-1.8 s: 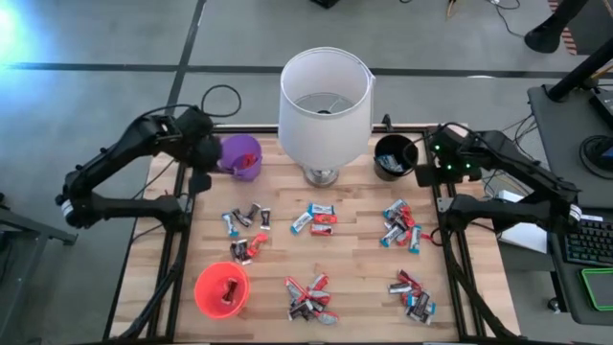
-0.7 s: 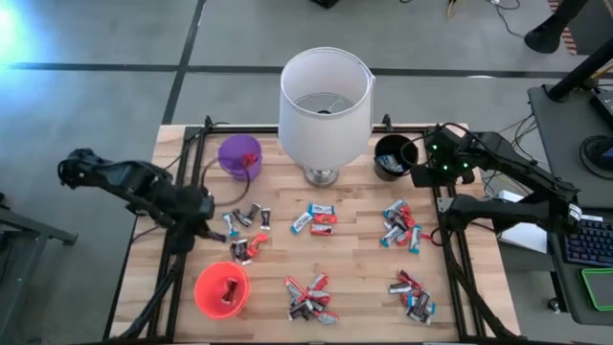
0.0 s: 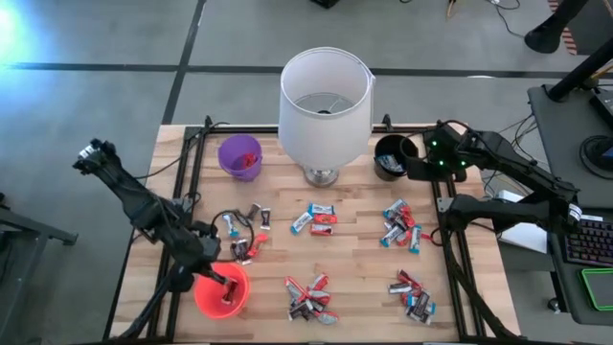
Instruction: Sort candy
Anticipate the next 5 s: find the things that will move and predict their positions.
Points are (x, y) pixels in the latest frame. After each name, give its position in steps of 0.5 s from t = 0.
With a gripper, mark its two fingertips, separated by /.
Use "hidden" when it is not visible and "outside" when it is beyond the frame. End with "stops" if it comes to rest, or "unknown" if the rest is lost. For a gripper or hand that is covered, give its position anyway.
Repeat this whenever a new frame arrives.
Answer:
robot's left gripper: (210, 275)/(210, 275) (213, 282)/(213, 282) (212, 281)/(212, 281) (209, 283)/(209, 283) (210, 279)/(209, 287) (222, 261)/(222, 269) (218, 234)/(220, 242) (209, 217)/(211, 226) stops
robot's right gripper: (412, 179)/(419, 179) (412, 179)/(419, 179) (414, 181)/(420, 180) (414, 182)/(421, 181) (414, 182)/(420, 180) (402, 191)/(407, 189) (369, 213)/(372, 210) (340, 225)/(342, 221) (321, 228)/(322, 222) (319, 238)/(319, 228) (321, 238)/(321, 228)

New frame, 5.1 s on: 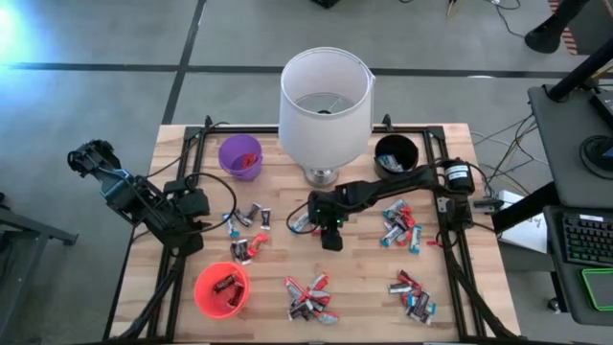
red candy bar: (321, 230) (321, 230) (312, 230) (303, 231) (294, 231) (273, 216) stops
robot's left gripper: (209, 215)/(211, 224) (209, 215)/(210, 224) (209, 215)/(210, 224) (209, 215)/(210, 224) (218, 206)/(221, 215) (243, 201)/(245, 213) (254, 201)/(255, 214) (260, 204)/(259, 217) (260, 202)/(260, 215) (268, 208)/(266, 221) (270, 210)/(270, 213)
robot's right gripper: (321, 238)/(321, 228) (325, 234)/(325, 224) (327, 230)/(327, 228) (328, 234)/(328, 234) (300, 232)/(300, 232) (281, 217)/(281, 217) stops

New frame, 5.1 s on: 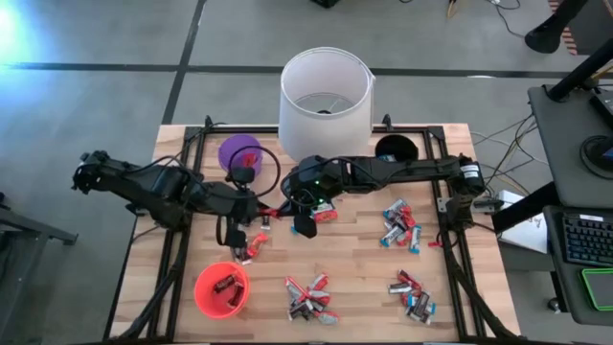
red candy bar: (270, 212) (264, 208) (247, 180) (230, 149) (231, 151) (237, 156) (241, 161) stops
robot's left gripper: (270, 210)/(270, 211) (264, 209)/(264, 209) (242, 179)/(242, 179) (225, 146)/(225, 146) (227, 148)/(227, 149) (232, 152)/(232, 152) (232, 148)/(234, 154) (232, 156)/(233, 161) stops
robot's right gripper: (278, 215)/(278, 214) (277, 215)/(277, 213) (288, 224)/(289, 216) (304, 234)/(305, 227) (306, 235)/(308, 228) (316, 240)/(318, 233) (324, 243)/(327, 236) (340, 239)/(344, 232) (372, 234)/(377, 228) (391, 227)/(397, 222) (397, 227)/(403, 222)

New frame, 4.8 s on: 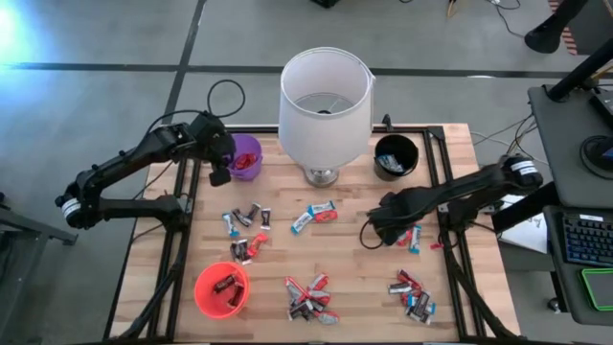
brown candy bar: hidden hidden hidden hidden hidden hidden hidden (315, 216) (283, 229) (271, 234) (270, 233)
robot's left gripper: (231, 155)/(232, 160) (231, 154)/(233, 159) (231, 154)/(233, 159) (231, 154)/(233, 159) (231, 154)/(233, 159) (232, 155)/(233, 161) (245, 177)/(244, 182) (254, 193)/(251, 199) (263, 205)/(258, 212) (259, 217)/(251, 224) (268, 218)/(259, 224)
robot's right gripper: (399, 226)/(404, 221) (396, 228)/(401, 223) (397, 228)/(403, 223) (399, 223)/(399, 223) (395, 223)/(395, 223) (393, 220)/(393, 220) (350, 218)/(350, 218) (315, 228)/(315, 228) (282, 239)/(282, 238) (274, 240)/(274, 240) (274, 242)/(274, 241)

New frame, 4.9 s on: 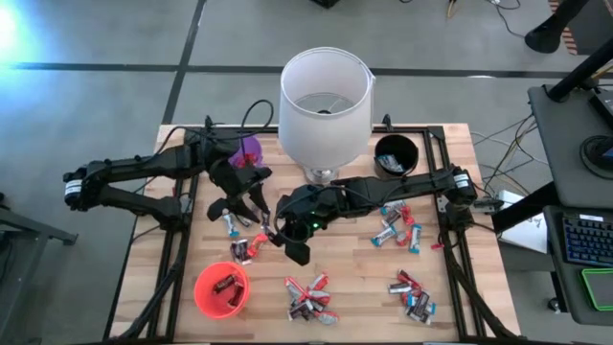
brown candy bar: (270, 234) (270, 230) (270, 226) (269, 224) (265, 228) (246, 239) (219, 252) (213, 264) (217, 271) (219, 280) (230, 292)
robot's left gripper: (268, 216)/(260, 223) (270, 221)/(262, 228) (275, 218)/(268, 224) (270, 222)/(270, 223) (270, 223)/(270, 223) (245, 236)/(245, 236) (223, 251)/(223, 251) (221, 259)/(221, 259) (221, 275)/(221, 275) (223, 275)/(220, 279) (232, 261)/(229, 269)
robot's right gripper: (274, 242)/(274, 241) (274, 239)/(274, 239) (273, 232)/(273, 232) (273, 231)/(273, 231) (272, 233)/(273, 229) (296, 238)/(298, 231) (302, 237)/(304, 230) (301, 222)/(304, 215) (301, 221)/(305, 214) stops

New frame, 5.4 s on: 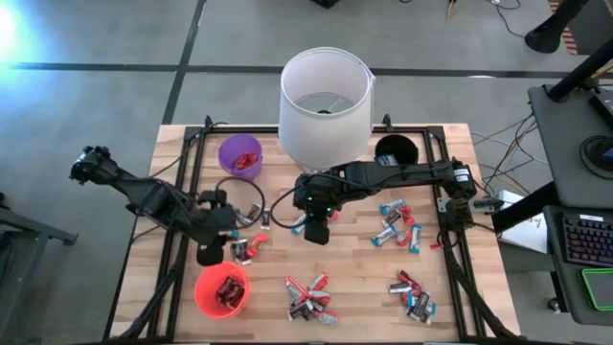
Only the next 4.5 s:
robot's left gripper: (237, 229)/(237, 238) (230, 213)/(230, 221) (227, 212)/(226, 221) (225, 212)/(225, 220) (225, 212)/(225, 220) (223, 215)/(224, 224) stops
robot's right gripper: (305, 226)/(307, 218) (321, 262)/(321, 253) (326, 279)/(328, 270) (328, 293)/(329, 285) (329, 301)/(330, 293) (324, 300)/(325, 292) (326, 298)/(326, 290) (328, 294)/(328, 294) (330, 297)/(330, 297) (334, 297)/(334, 297)

